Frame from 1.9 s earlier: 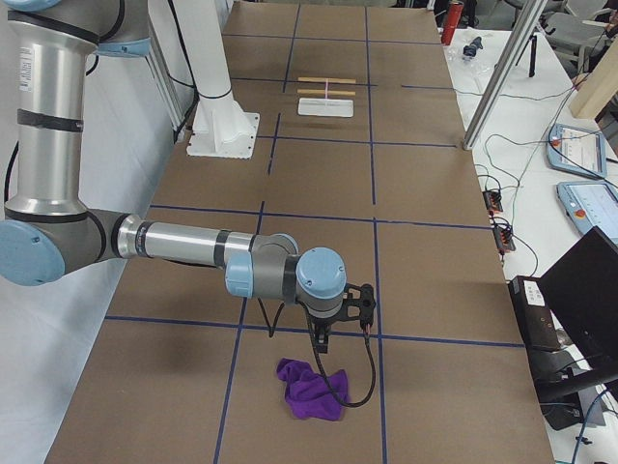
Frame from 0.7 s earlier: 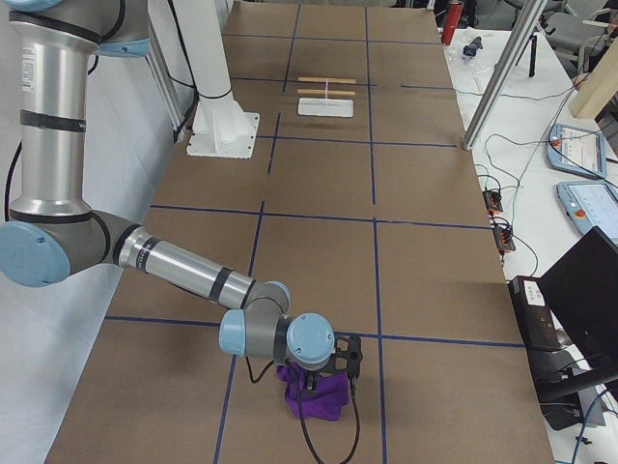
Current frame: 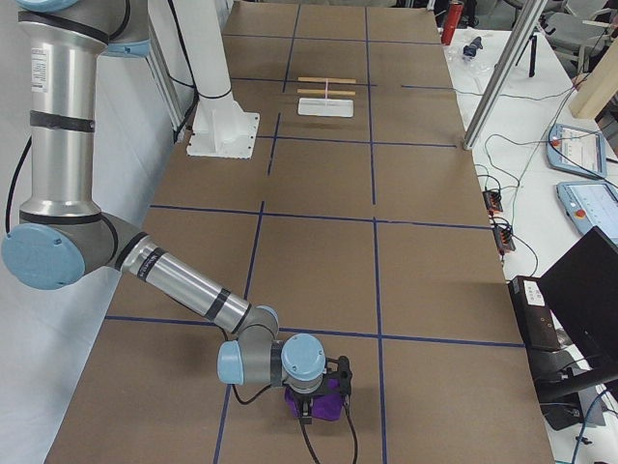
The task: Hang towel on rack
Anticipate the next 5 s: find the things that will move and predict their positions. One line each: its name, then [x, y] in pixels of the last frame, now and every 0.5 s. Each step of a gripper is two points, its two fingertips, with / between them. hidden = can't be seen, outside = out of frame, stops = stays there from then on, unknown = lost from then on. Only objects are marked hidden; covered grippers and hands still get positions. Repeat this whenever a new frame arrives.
purple towel: [315, 393] [315, 394] [348, 357] [385, 314] [418, 251] [433, 166] [413, 117] [394, 98] [377, 82] [370, 78] [362, 75]
robot's left gripper: outside outside outside outside outside outside [388, 7]/[392, 1] [383, 41]/[391, 30] [375, 61]/[385, 50] [371, 67]/[381, 55] [370, 69]/[379, 57]
robot's right gripper: [306, 375]/[306, 411] [304, 380]/[305, 407] [313, 386]/[314, 390] [359, 343]/[360, 346] [416, 245]/[418, 248] [428, 160]/[429, 163] [403, 112]/[403, 115] [380, 90]/[381, 92] [366, 82]/[367, 84] [353, 76]/[354, 78] [350, 74]/[350, 77]

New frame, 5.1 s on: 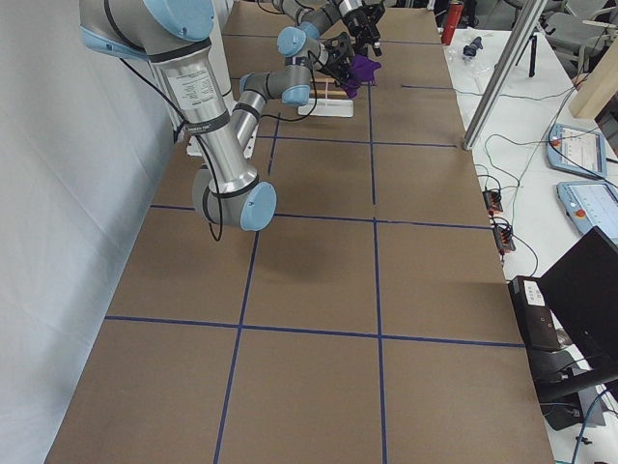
purple towel: [360, 73] [360, 73] [360, 73] [354, 87] [359, 85] [368, 75] [365, 76] [352, 78] [335, 80] [326, 78] [328, 80]
robot's left gripper: [369, 69]/[379, 58] [369, 70]/[378, 60] [371, 67]/[372, 65] [371, 65]/[371, 65] [371, 64]/[371, 64] [381, 47]/[381, 47] [379, 45]/[380, 44] [357, 57]/[357, 57] [335, 57]/[336, 57] [333, 45]/[333, 45] [337, 49]/[338, 49]
robot's right gripper: [349, 74]/[350, 76] [349, 74]/[350, 76] [349, 74]/[350, 76] [349, 73]/[350, 76] [345, 63]/[350, 86] [335, 81]/[340, 106] [358, 117]/[362, 142] [368, 176]/[377, 200] [369, 221]/[382, 245] [365, 230]/[377, 255] [361, 237]/[372, 264]

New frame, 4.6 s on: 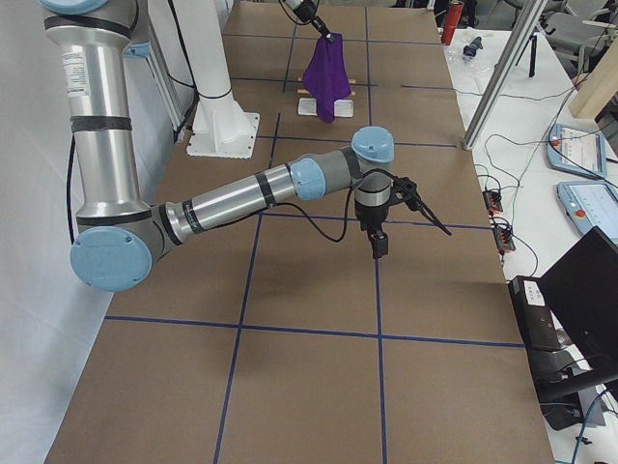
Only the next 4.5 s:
purple towel: [327, 76] [329, 81] [329, 85] [328, 90] [327, 94] stops
robot's left gripper: [334, 43]/[334, 43] [338, 51]/[338, 52] [341, 59]/[341, 60] [345, 43]/[347, 54] [360, 20]/[358, 37] [372, 1]/[366, 18] outside/[364, 5] outside outside outside
robot's right gripper: [365, 231]/[377, 256] [360, 240]/[371, 266] [359, 243]/[368, 270] [356, 248]/[364, 276] [352, 255]/[358, 284] [348, 270]/[353, 302] [346, 289]/[349, 324] [343, 295]/[345, 330] [341, 303]/[342, 339] [336, 309]/[337, 345]

